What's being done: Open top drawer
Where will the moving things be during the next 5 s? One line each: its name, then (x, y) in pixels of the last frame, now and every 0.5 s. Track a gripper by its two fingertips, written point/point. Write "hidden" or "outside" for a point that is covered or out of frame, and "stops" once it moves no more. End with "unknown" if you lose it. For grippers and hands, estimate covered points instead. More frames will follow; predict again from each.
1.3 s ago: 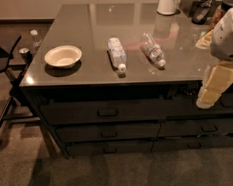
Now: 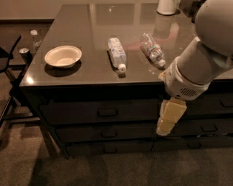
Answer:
robot gripper with yellow fingers: (162, 133)/(161, 123) (150, 138)/(149, 128) (137, 139)/(138, 130) (136, 141)/(136, 131) (131, 144)/(131, 135) (125, 144)/(126, 135) (123, 141)/(124, 133) (120, 139)/(121, 131) (119, 136)/(120, 128) (118, 134)/(119, 126) (118, 135)/(119, 126)

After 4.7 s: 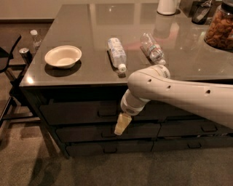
dark gray drawer: (106, 110) (106, 110) (106, 110) (106, 113) (106, 117) (106, 118) (106, 118) (106, 120) (106, 124) (107, 128) (107, 131)
robot gripper with yellow fingers: (118, 134)/(119, 126) (117, 134)/(118, 126) (114, 133)/(115, 125) (117, 140)/(119, 132) (121, 148)/(122, 139) (120, 147)/(121, 138) (119, 149)/(120, 140) (123, 155)/(124, 145) (132, 163)/(133, 153) (136, 167)/(137, 157) (134, 167)/(135, 157)

